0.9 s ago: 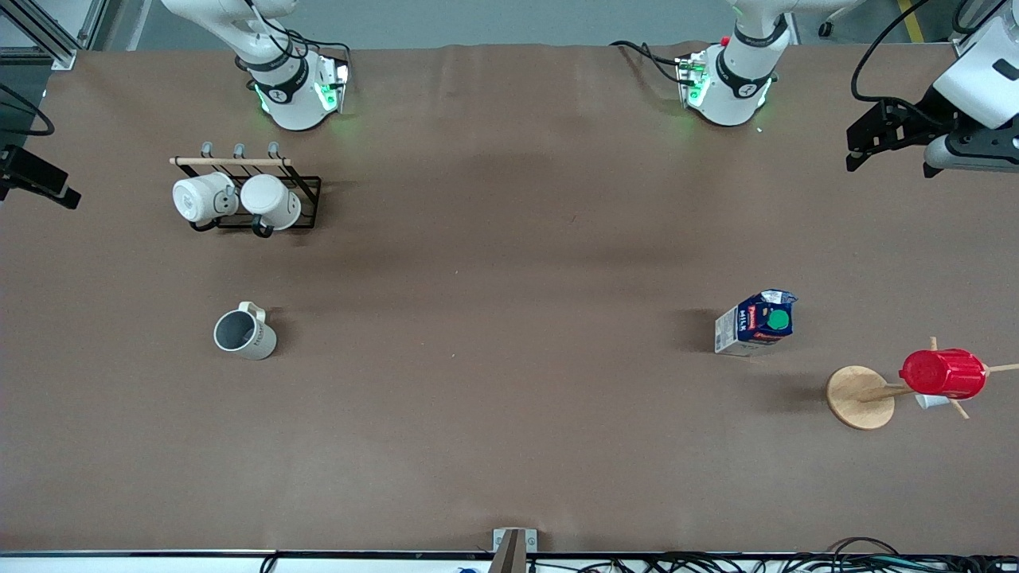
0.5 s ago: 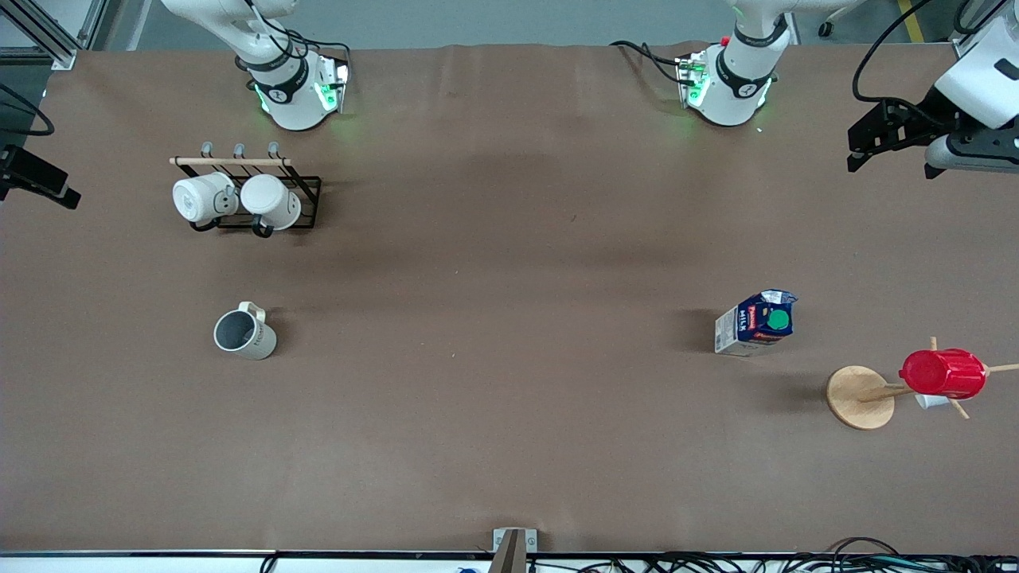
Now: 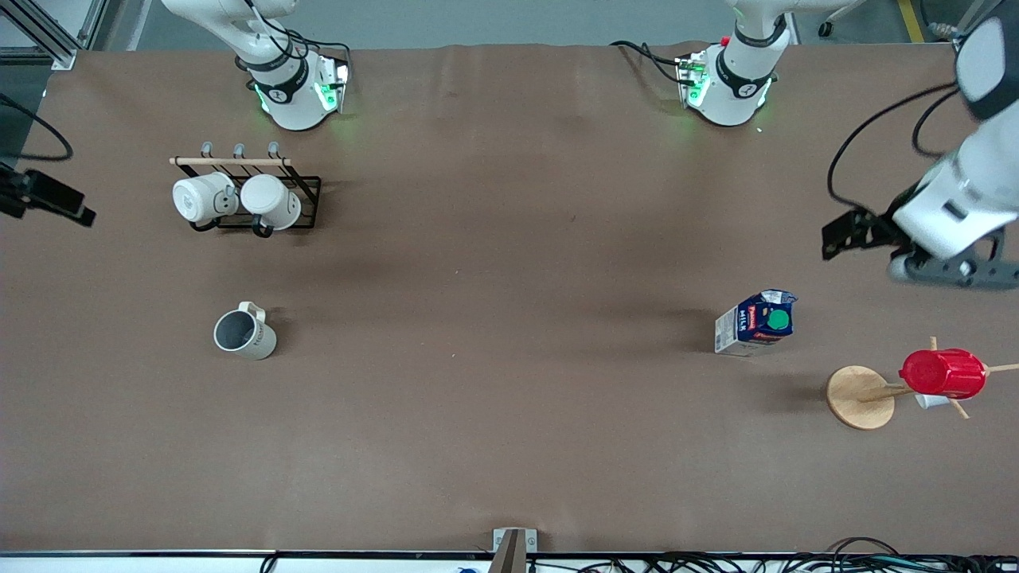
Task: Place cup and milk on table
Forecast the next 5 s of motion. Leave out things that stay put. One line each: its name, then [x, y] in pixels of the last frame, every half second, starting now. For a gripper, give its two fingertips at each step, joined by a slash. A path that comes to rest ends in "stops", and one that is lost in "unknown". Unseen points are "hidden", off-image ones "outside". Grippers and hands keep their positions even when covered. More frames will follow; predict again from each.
grey mug: [244, 331] [244, 331] [244, 331] [244, 331] [255, 331] [335, 330] [410, 329] [464, 325] [482, 316] [487, 315] [490, 314]
blue milk carton: [755, 323] [755, 323] [755, 323] [755, 323] [756, 324] [765, 329] [760, 328] [730, 319] [710, 316] [698, 319] [681, 320]
robot's left gripper: [825, 258]/[888, 263] [784, 303]/[837, 311] [766, 312]/[815, 320] [763, 310]/[805, 316] [758, 317]/[787, 322] [766, 325]/[785, 328] [768, 319]/[788, 320] [731, 311]/[750, 312] [700, 304]/[719, 303] [686, 302]/[706, 302] [688, 315]/[707, 314]
robot's right gripper: [31, 217]/[93, 224] [134, 302]/[185, 303] [182, 336]/[227, 334] [205, 339]/[241, 336] [225, 339]/[229, 338] [268, 345]/[270, 345] [402, 330]/[404, 330] [448, 324]/[450, 324] [469, 317]/[471, 317] [467, 314]/[478, 314] [404, 308]/[449, 316]

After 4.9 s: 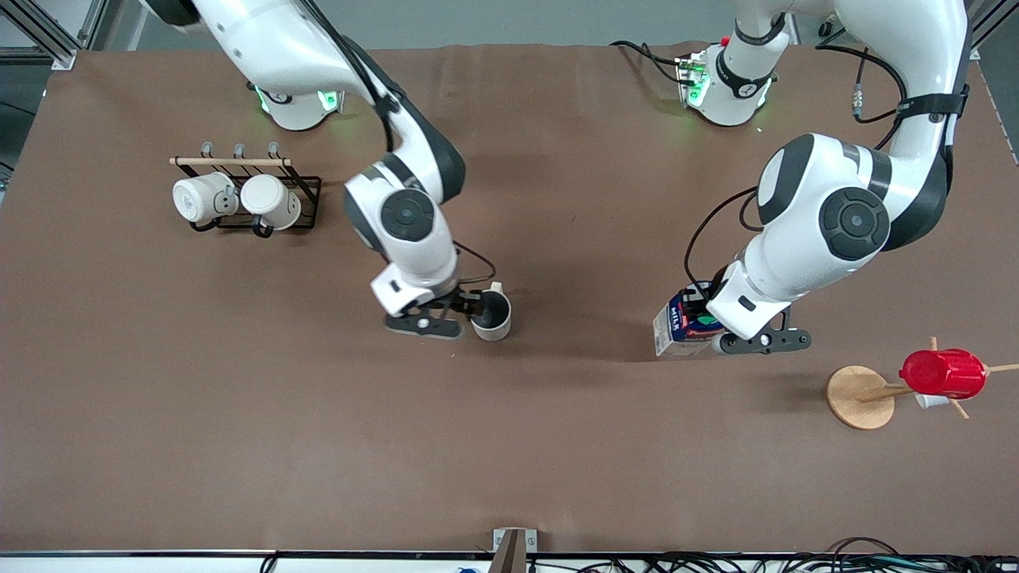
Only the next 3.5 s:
blue milk carton: [689, 322] [642, 312] [601, 308] [564, 308] [535, 307] stops
robot's left gripper: [689, 314]/[708, 313] [653, 305]/[673, 304] [573, 303]/[592, 299] [537, 309]/[555, 304] [525, 303]/[545, 298] [531, 322]/[578, 310] [756, 294]/[821, 289] [830, 242]/[898, 243]
robot's right gripper: [430, 311]/[468, 316] [192, 275]/[242, 300] [13, 200]/[73, 216] [27, 202]/[88, 214] [24, 209]/[85, 221] [23, 209]/[85, 221] [23, 209]/[84, 221] [26, 205]/[89, 214]

